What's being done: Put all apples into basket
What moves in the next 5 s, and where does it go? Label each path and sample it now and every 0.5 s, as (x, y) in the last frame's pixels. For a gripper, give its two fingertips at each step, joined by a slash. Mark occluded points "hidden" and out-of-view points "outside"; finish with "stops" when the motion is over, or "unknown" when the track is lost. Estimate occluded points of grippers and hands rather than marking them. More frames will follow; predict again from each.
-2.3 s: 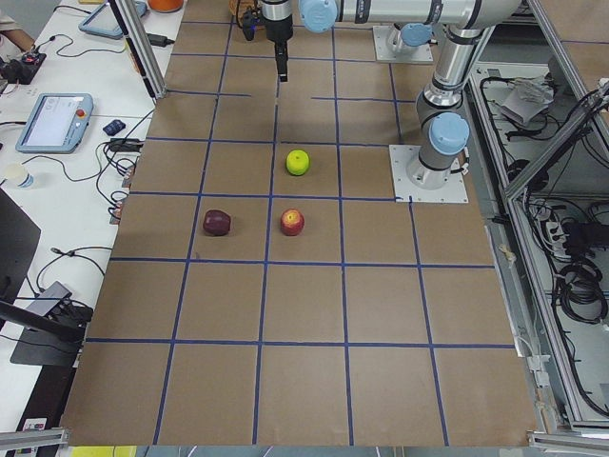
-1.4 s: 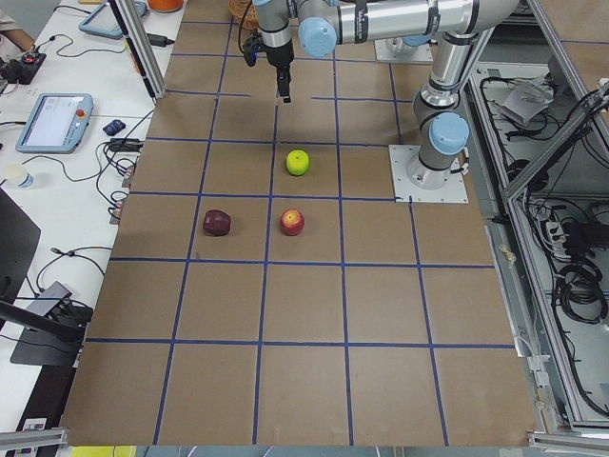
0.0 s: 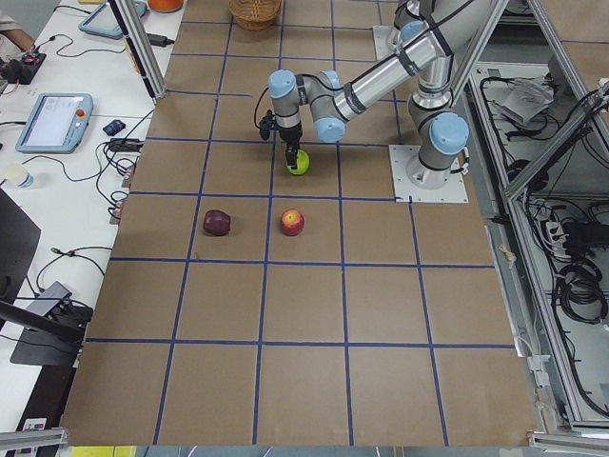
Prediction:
green apple: (298, 163) (291, 156) (284, 148) (281, 128) (278, 108) (275, 89) hidden hidden (275, 89) stops
robot's left gripper: (295, 169)/(297, 151) (295, 171)/(297, 154) (285, 154)/(280, 137) (277, 114)/(269, 99) (279, 98)/(272, 83) (268, 96)/(262, 80) (260, 129)/(261, 112) (266, 176)/(272, 156) (276, 222)/(285, 200) (285, 234)/(294, 212) (288, 232)/(295, 209)
robot's right gripper: outside outside (301, 0)/outside (297, 6)/outside (292, 9)/outside (291, 11)/outside (289, 24)/(293, 11) (283, 51)/(289, 38) (273, 78)/(280, 65) (275, 94)/(281, 81) (274, 99)/(281, 86)

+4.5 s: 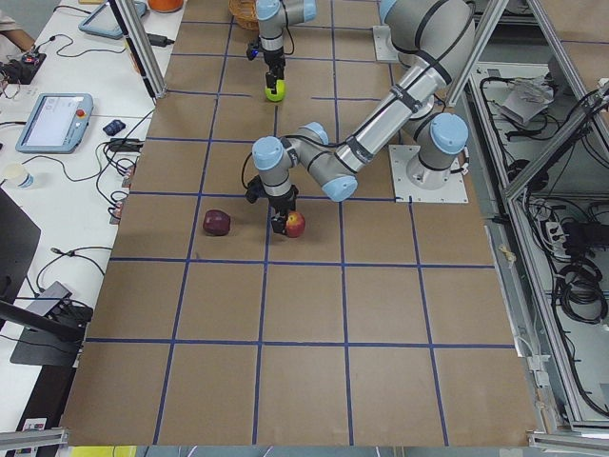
red-yellow apple: (293, 224) (294, 221) (291, 206) (281, 167) (270, 129) (270, 116) (272, 105) (273, 95) hidden hidden hidden
robot's left gripper: (285, 234)/(294, 212) (288, 232)/(295, 209) (292, 229)/(297, 209) (282, 197)/(282, 179) (272, 140)/(267, 127) (274, 106)/(266, 94) (279, 100)/(272, 87) (270, 99)/(260, 82) (256, 116)/(248, 97) (237, 154)/(235, 133) (217, 196)/(224, 175)
robot's right gripper: (275, 95)/(281, 81) (274, 99)/(281, 86) (270, 94)/(277, 82) (261, 44)/(271, 33) (263, 1)/outside outside outside outside outside outside (261, 15)/(265, 3)

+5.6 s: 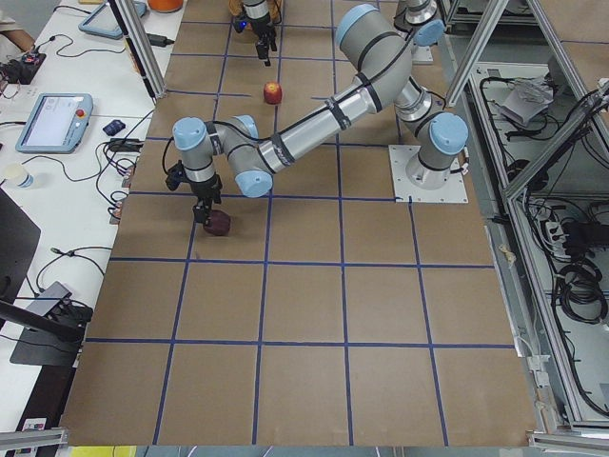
dark red apple: (217, 223) (217, 219) (216, 215) (231, 170) (250, 116) (260, 104) (269, 98) (276, 92) stops
robot's left gripper: (209, 225)/(218, 204) (209, 234)/(218, 213) (210, 229)/(218, 212) (223, 179)/(229, 162) (248, 126)/(248, 110) (270, 98)/(267, 84) (278, 97)/(274, 83) (279, 95)/(274, 79) (282, 71)/(278, 54) (290, 52)/(288, 35) (295, 62)/(297, 45)
robot's right gripper: (268, 66)/(274, 52) (270, 84)/(276, 71) (270, 94)/(276, 81) (271, 100)/(277, 87) (269, 93)/(275, 82) (261, 40)/(267, 30) outside outside (259, 6)/outside (259, 7)/outside outside

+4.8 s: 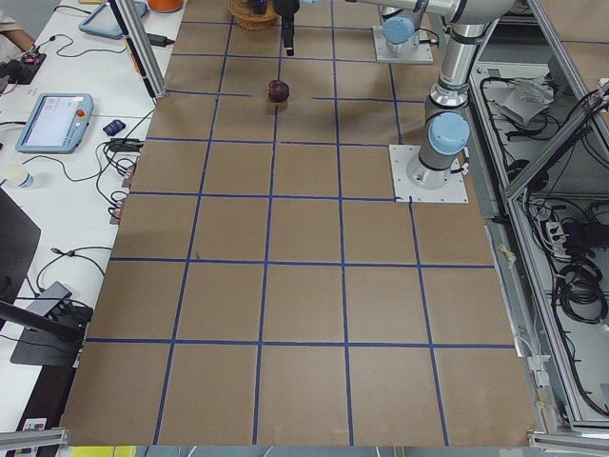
robot's left gripper: (290, 56)/(291, 38) (298, 69)/(301, 51) (293, 72)/(295, 54) (288, 71)/(289, 52) stops
robot's right gripper: (261, 4)/outside outside (265, 29)/(268, 17) (268, 60)/(269, 47) (271, 82)/(270, 68) (275, 92)/(274, 78) (276, 97)/(275, 83) (275, 98)/(274, 85) (269, 65)/(269, 54) (265, 8)/outside (260, 6)/outside

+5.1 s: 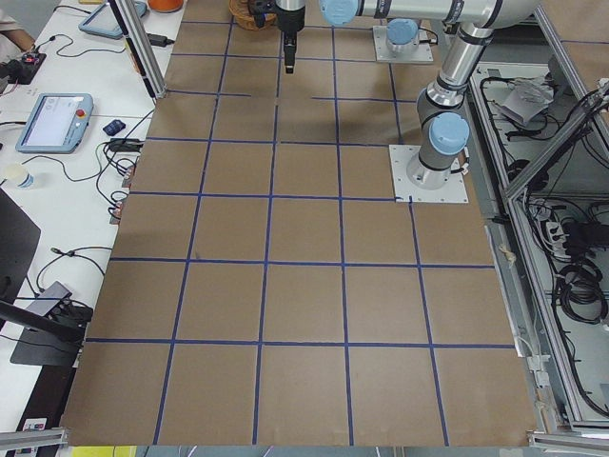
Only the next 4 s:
robot's right gripper: (260, 7)/outside (259, 11)/(261, 1) (258, 13)/(260, 3) (255, 8)/outside outside outside outside outside outside

